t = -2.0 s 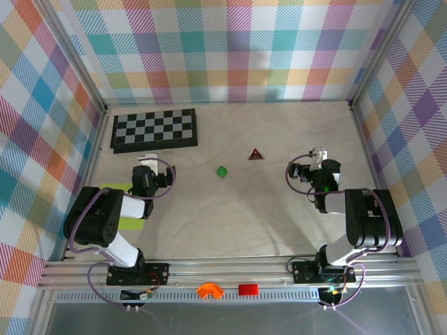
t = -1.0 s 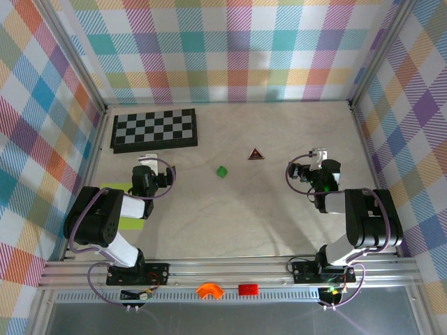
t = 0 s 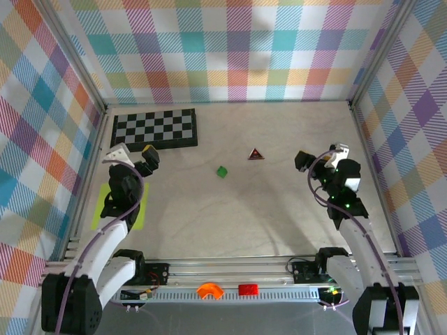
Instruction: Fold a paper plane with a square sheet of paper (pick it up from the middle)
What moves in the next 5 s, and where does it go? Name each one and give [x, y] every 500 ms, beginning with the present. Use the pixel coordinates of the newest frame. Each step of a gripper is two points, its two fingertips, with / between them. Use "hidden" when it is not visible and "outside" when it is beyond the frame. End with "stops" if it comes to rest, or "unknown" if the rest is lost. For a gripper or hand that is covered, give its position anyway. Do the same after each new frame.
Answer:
lime green square paper sheet: [122, 206] [122, 206] [122, 206] [123, 206] [125, 205] [163, 210] [173, 211] [175, 211] [205, 214] [226, 216] [234, 218]
robot's left gripper: [124, 157]/[148, 148] [145, 181]/[162, 169] [143, 194]/[161, 179] [128, 203]/[146, 186] [134, 205]/[151, 187] [171, 211]/[187, 195] [174, 202]/[194, 191] [172, 210]/[193, 202] [202, 211]/[220, 200] [233, 216]/[254, 207] [221, 204]/[246, 209]
robot's right gripper: [301, 153]/[324, 157] [282, 176]/[297, 182] [279, 190]/[293, 198] [280, 184]/[293, 194] [280, 188]/[293, 199] [269, 203]/[284, 213] [272, 196]/[288, 203] [281, 201]/[300, 214] [282, 198]/[302, 210] [281, 200]/[300, 210] [281, 203]/[301, 215]

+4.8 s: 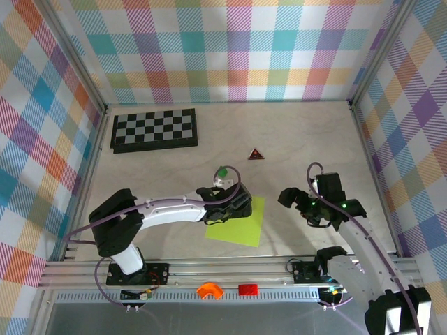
robot's left gripper: [220, 208]/[244, 207] [221, 211]/[245, 220] [208, 215]/[233, 217] [212, 210]/[237, 212] [218, 208]/[242, 210] stops

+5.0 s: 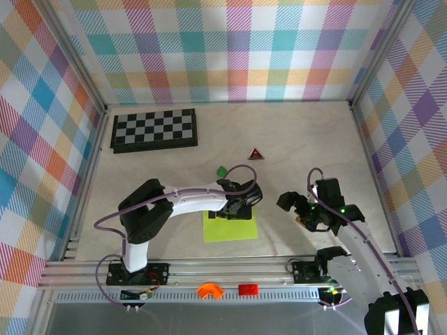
lime green square paper sheet: [230, 217] [230, 217] [228, 216] [234, 214] [241, 209] [238, 214] [229, 213] [226, 214] [226, 214] [226, 214] [233, 216]
robot's left gripper: [218, 211]/[242, 213] [218, 215]/[242, 216] [220, 215]/[236, 216] [236, 214]/[246, 214] [236, 209]/[244, 206] [230, 215]/[238, 212] [218, 212]/[232, 209] [209, 213]/[224, 213] [209, 213]/[225, 213] [209, 213]/[225, 213] [208, 207]/[224, 205]
robot's right gripper: [279, 205]/[297, 218] [280, 207]/[297, 219] [280, 207]/[298, 220] [285, 203]/[304, 217] [285, 202]/[298, 219] [273, 183]/[287, 197] [262, 187]/[273, 195] [250, 202]/[254, 205] [239, 212]/[239, 212] [234, 208]/[235, 209] [243, 210]/[243, 210]

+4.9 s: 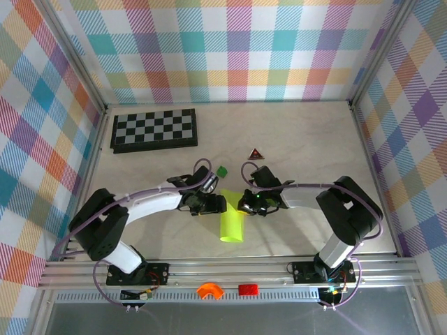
robot's left gripper: [206, 210]/[222, 209] [219, 209]/[231, 206] [220, 212]/[230, 210] stops
robot's right gripper: [240, 210]/[240, 210] [244, 210]/[245, 210] [244, 209]/[245, 210] [257, 197]/[261, 199] [265, 204]/[270, 207] [265, 204]/[270, 207] stops

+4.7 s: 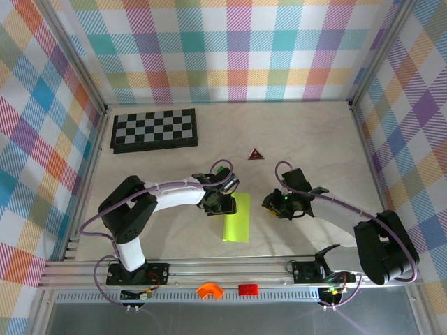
robot's left gripper: [218, 212]/[230, 212] [217, 212]/[230, 212] [217, 212]/[230, 212] [217, 212]/[230, 212] [217, 213]/[230, 212] [217, 213]/[230, 212] [217, 213]/[230, 212] [219, 211]/[232, 210] [224, 197]/[224, 197] [236, 203]/[236, 203] [230, 208]/[231, 208]
robot's right gripper: [264, 207]/[269, 210] [263, 207]/[268, 210] [259, 203]/[263, 206] [255, 204]/[255, 204] [246, 211]/[246, 212] [243, 214]/[243, 214] [241, 215]/[242, 215] [243, 215]/[244, 216] [243, 212]/[244, 212] stops

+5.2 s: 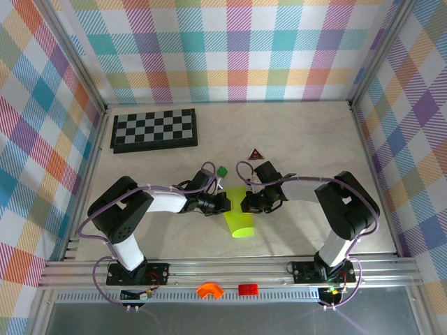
lime green square paper sheet: [238, 211] [238, 211] [239, 212] [239, 213] [240, 214] [241, 217] stops
robot's left gripper: [230, 208]/[230, 208] [229, 202]/[229, 202] [231, 205]/[231, 205] [231, 202]/[231, 202] [226, 204]/[226, 204] [227, 199]/[227, 199] [227, 201]/[227, 201] [231, 201]/[231, 201] [230, 204]/[230, 204] [230, 202]/[230, 202] [225, 197]/[225, 197]

